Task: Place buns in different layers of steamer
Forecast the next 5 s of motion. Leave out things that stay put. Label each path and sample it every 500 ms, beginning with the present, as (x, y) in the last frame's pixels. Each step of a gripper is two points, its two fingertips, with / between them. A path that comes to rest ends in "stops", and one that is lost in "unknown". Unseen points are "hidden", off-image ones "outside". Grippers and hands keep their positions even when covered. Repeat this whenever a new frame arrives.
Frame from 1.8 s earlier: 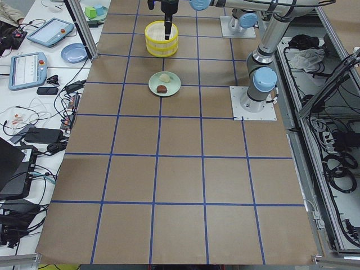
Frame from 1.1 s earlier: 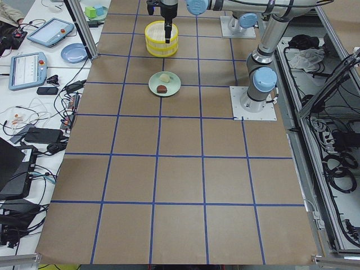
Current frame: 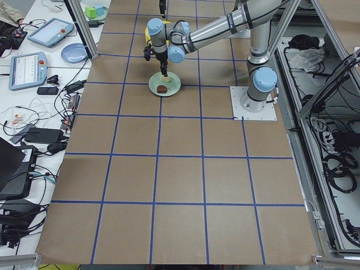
white bun: (164, 78) (164, 78) (164, 78) (161, 73) (156, 68) (156, 56) (159, 49) (163, 45) (166, 42) (168, 45) (168, 46)
yellow steamer layer: (161, 35) (161, 35) (161, 35) (161, 31) (161, 27) (160, 16) (161, 11) (163, 9) (164, 8) (164, 8) (164, 15)
robot's left gripper: (165, 77)/(166, 66) (164, 82)/(165, 71) (165, 82)/(165, 75) (163, 79)/(163, 78) (157, 70)/(157, 69) (156, 58)/(156, 57) (161, 41)/(161, 40) (165, 39)/(164, 38) (166, 44)/(165, 40) (168, 47)/(165, 37) (165, 46)/(163, 36)
robot's right gripper: (165, 21)/(166, 13) (165, 26)/(166, 20) (166, 25)/(166, 23) (165, 23)/(166, 22) (165, 18)/(165, 17) (165, 6)/(165, 5) outside outside outside stops

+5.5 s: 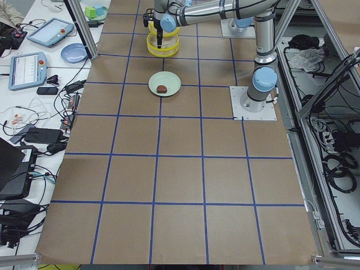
brown bun: (161, 89) (161, 89) (161, 89) (161, 89) (161, 89) (158, 82) (155, 73) (155, 60) (159, 44) (163, 29) (165, 31)
yellow steamer layer: (164, 23) (163, 29) (162, 32) (161, 34) stops
robot's left gripper: (159, 49)/(160, 40) (158, 74)/(160, 64) (161, 84)/(162, 73) (162, 88)/(164, 78) (163, 91)/(164, 82) (164, 90)/(164, 86) (159, 83)/(159, 81) (153, 58)/(154, 57) (159, 36)/(159, 35) (165, 31)/(164, 30) (167, 36)/(164, 28)
robot's right gripper: (167, 10)/(168, 9) (166, 20)/(166, 19) (165, 22)/(165, 21) (165, 23)/(165, 22) (166, 23)/(166, 23) (164, 19)/(165, 12) outside outside outside stops

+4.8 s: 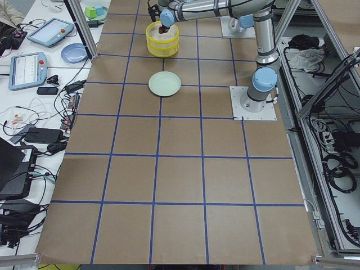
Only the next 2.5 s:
brown bun: (164, 29) (166, 32) (169, 35) stops
robot's left gripper: (166, 35)/(164, 29) (167, 36)/(163, 26) (159, 37)/(158, 27) (156, 41)/(156, 31) (158, 43)/(159, 32) (163, 43)/(164, 31)

